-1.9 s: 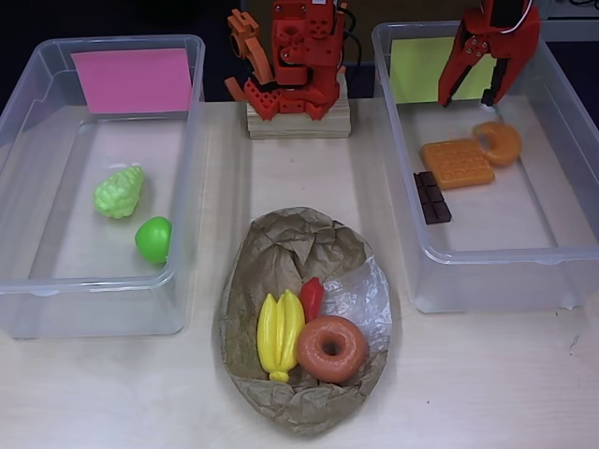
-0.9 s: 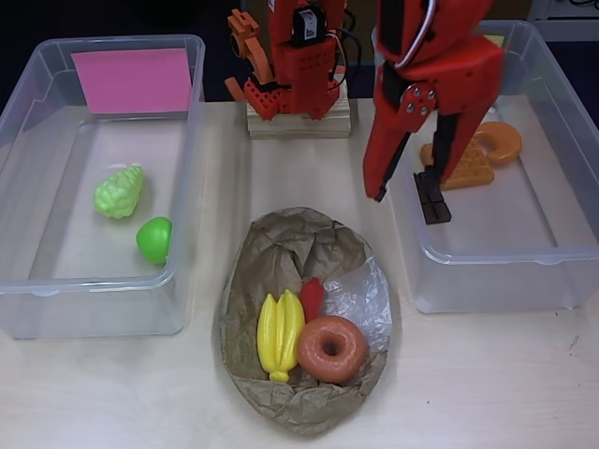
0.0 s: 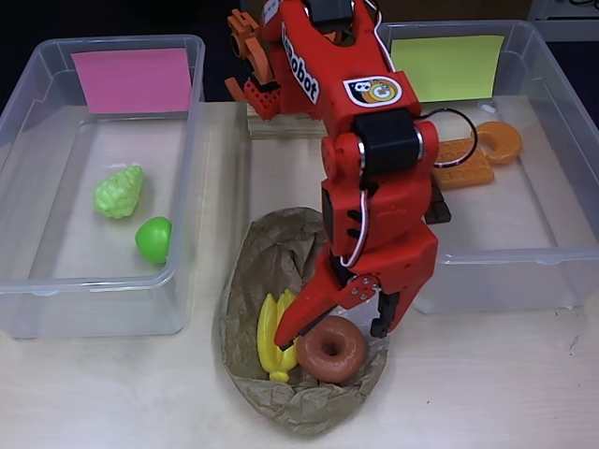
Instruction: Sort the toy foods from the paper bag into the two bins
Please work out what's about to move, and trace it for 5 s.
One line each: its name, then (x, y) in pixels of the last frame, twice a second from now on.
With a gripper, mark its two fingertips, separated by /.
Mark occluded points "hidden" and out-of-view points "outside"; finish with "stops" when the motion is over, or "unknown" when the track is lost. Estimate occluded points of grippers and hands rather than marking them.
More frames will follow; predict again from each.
brown toy donut: (331, 349) (333, 349) (337, 349) (341, 336) (342, 281) (375, 194) (409, 107) (465, 133) (498, 178) (489, 197) (474, 200)
gripper: (379, 329)/(293, 354) (387, 325)/(292, 346) (380, 338)/(299, 357) (376, 336)/(320, 352) (368, 274)/(308, 289) (345, 144)/(286, 139) (419, 106)/(364, 97) (499, 136)/(446, 126) (528, 194)/(478, 185) (526, 203)/(464, 192) (513, 199)/(445, 185)

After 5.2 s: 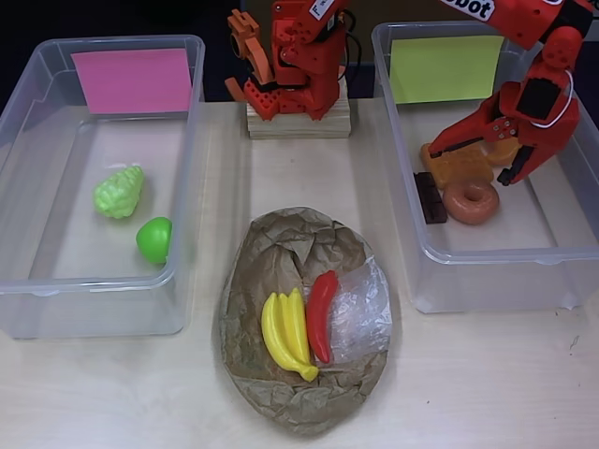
yellow toy banana bunch: (287, 335) (287, 335) (287, 335) (287, 335) (287, 335) (288, 335) (296, 335) (309, 317) (318, 277) (308, 236) (225, 188)
red toy chili pepper: (320, 315) (320, 315) (320, 315) (320, 315) (320, 315) (323, 313) (331, 306) (326, 302) (323, 300) stops
gripper: (506, 182)/(439, 168) (527, 139)/(472, 133) (465, 134)/(440, 134) (350, 213)/(310, 220) (333, 293)/(260, 310) (309, 317)/(243, 329) (319, 324)/(279, 332) (322, 325)/(312, 327) (325, 304)/(320, 305) (308, 223)/(303, 224) (208, 127)/(202, 126)

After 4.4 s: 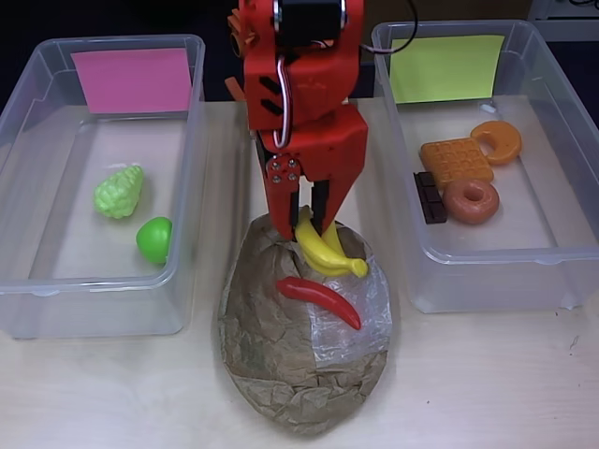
yellow toy banana bunch: (325, 245) (241, 198) (158, 150) (90, 117) (104, 117) (81, 132) stops
gripper: (317, 244)/(312, 245) (235, 141)/(229, 140) (134, 86)/(130, 84) (97, 116)/(92, 110) (105, 119)/(93, 100) (86, 131)/(56, 113) (200, 192)/(156, 191) (324, 233)/(283, 247) (346, 270)/(302, 294) (341, 285)/(297, 315) (337, 288)/(325, 297)

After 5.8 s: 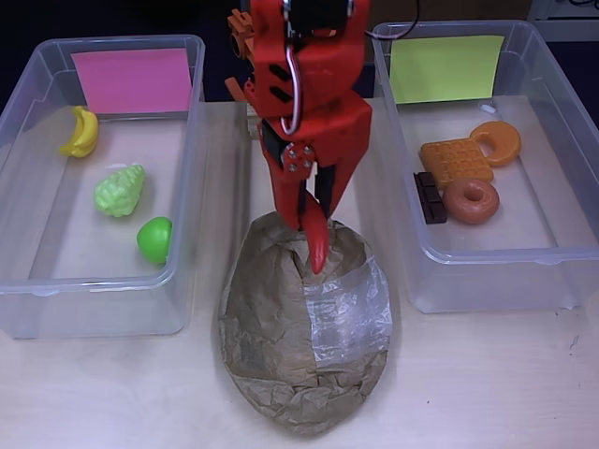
red toy chili pepper: (313, 225) (185, 124) (133, 112) (143, 134) (160, 151) stops
gripper: (323, 227)/(317, 229) (194, 117)/(188, 116) (150, 116)/(146, 113) (165, 147)/(157, 141) (172, 160)/(150, 142) (140, 143)/(114, 123) (111, 115)/(80, 99) (230, 142)/(230, 142) (324, 198)/(324, 198) (322, 201)/(322, 201) (295, 198)/(295, 198)

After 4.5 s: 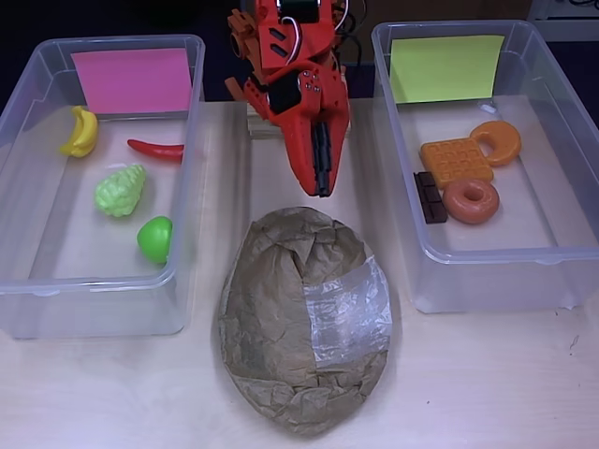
gripper: (322, 201)/(322, 201) (295, 198)/(295, 198) (299, 184)/(299, 184) stops

